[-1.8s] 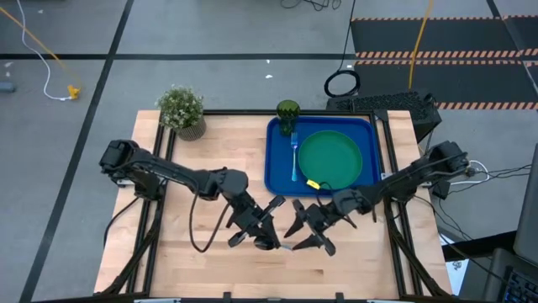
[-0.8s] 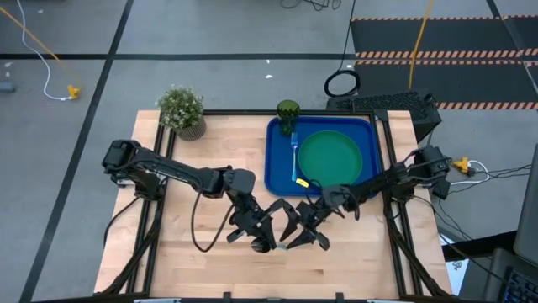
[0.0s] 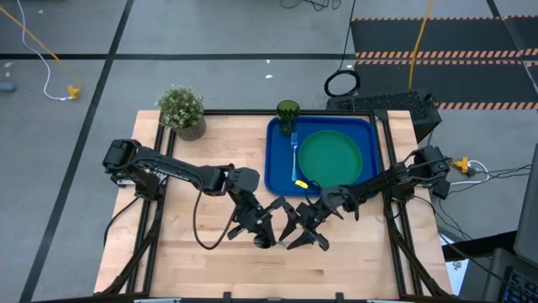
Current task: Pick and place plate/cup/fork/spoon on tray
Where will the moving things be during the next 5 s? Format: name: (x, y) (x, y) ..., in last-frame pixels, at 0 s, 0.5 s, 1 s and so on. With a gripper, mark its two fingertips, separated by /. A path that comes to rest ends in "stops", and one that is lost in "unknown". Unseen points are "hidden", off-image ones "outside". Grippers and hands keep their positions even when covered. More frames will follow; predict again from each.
spoon with light blue handle: (267, 242) (272, 245) (271, 245) (271, 245) (271, 245) (272, 243) (273, 239) (278, 233) (283, 232) (286, 238) (288, 245)
robot's left gripper: (274, 244)/(274, 244) (279, 247)/(279, 247) (278, 249)/(277, 250) (277, 250)/(277, 250) (277, 249)/(277, 250) (278, 247)/(278, 247) (280, 244)/(280, 244) (291, 233)/(286, 238) (292, 229)/(288, 235) (292, 241)/(286, 247) (291, 247)/(286, 253)
robot's right gripper: (286, 249)/(279, 242) (285, 251)/(283, 249) (284, 251)/(284, 251) (287, 256)/(285, 254) (290, 260)/(280, 248) (286, 256)/(280, 247) (283, 250)/(281, 248) (279, 243)/(279, 243) (280, 241)/(280, 241) (288, 251)/(288, 251) (291, 254)/(291, 254)

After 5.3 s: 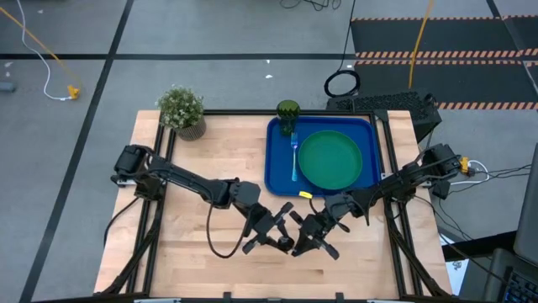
spoon with light blue handle: (288, 246) (287, 246) (285, 245) (285, 246) (286, 227) (286, 190) (284, 170) (286, 168) (290, 171) (287, 169) (282, 167)
robot's left gripper: (293, 249)/(287, 254) (293, 250)/(287, 255) (290, 252)/(290, 252) (290, 252)/(289, 253) (291, 236)/(291, 237) (293, 187)/(293, 188) (287, 157)/(288, 158) (296, 154)/(296, 154) (314, 170)/(314, 171) (312, 161)/(313, 162) (289, 159)/(289, 159)
robot's right gripper: (292, 256)/(292, 256) (292, 256)/(292, 256) (290, 253)/(290, 253) (291, 254)/(287, 249) (302, 237)/(298, 223) (320, 215)/(320, 201) (326, 203)/(327, 188) (325, 192)/(327, 177) stops

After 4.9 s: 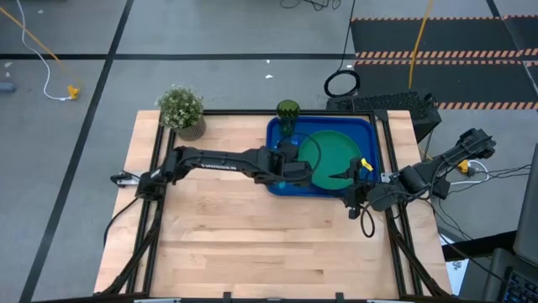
spoon with light blue handle: (282, 167) (278, 167) (278, 165) (278, 160) stops
robot's left gripper: (290, 159)/(291, 159) (283, 162)/(284, 162) (280, 159)/(281, 160) (279, 152)/(280, 153) (282, 152)/(283, 153) (283, 151)/(284, 151) (283, 153)/(284, 153) (282, 151)/(283, 151) stops
robot's right gripper: (329, 191)/(329, 177) (329, 197)/(328, 183) (329, 199)/(328, 184) (330, 202)/(328, 188) (329, 202)/(328, 188) (330, 204)/(328, 189) (331, 208)/(328, 193) (333, 214)/(329, 200) stops

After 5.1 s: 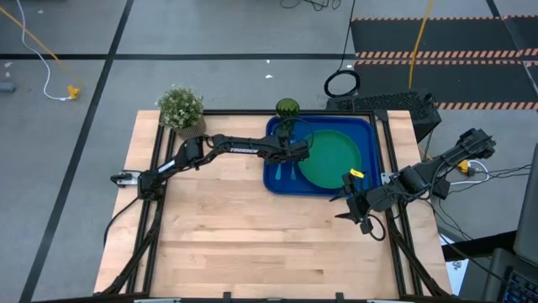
robot's left gripper: (279, 149)/(283, 150) (278, 147)/(282, 148) (277, 145)/(282, 145) (276, 145)/(280, 146) (274, 144)/(279, 145) (281, 135)/(286, 137) (279, 156)/(282, 161) (276, 191)/(278, 196) (275, 203)/(275, 208) (276, 203)/(276, 208) (271, 197)/(272, 202)
robot's right gripper: (335, 216)/(330, 201) (335, 216)/(330, 201) (335, 216)/(330, 201) (335, 218)/(330, 203) (336, 219)/(331, 204) (335, 219)/(330, 205) (326, 218)/(323, 203) (323, 212)/(322, 202) (321, 208)/(321, 208) (333, 213)/(333, 213) (339, 209)/(339, 209)

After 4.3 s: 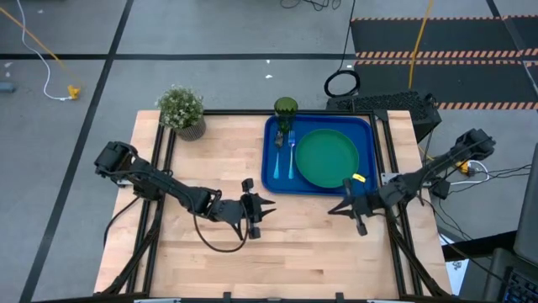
robot's left gripper: (275, 203)/(276, 209) (273, 201)/(274, 206) (265, 192)/(266, 197) (256, 192)/(257, 197) (250, 189)/(252, 195) (232, 187)/(233, 193) (224, 190)/(224, 191) (223, 182)/(223, 183) stops
robot's right gripper: (327, 213)/(327, 213) (338, 210)/(338, 210) (340, 206)/(340, 206) (342, 200)/(342, 200) (342, 200)/(342, 200) (341, 198)/(341, 198) (340, 195)/(340, 195) (339, 190)/(339, 190) stops

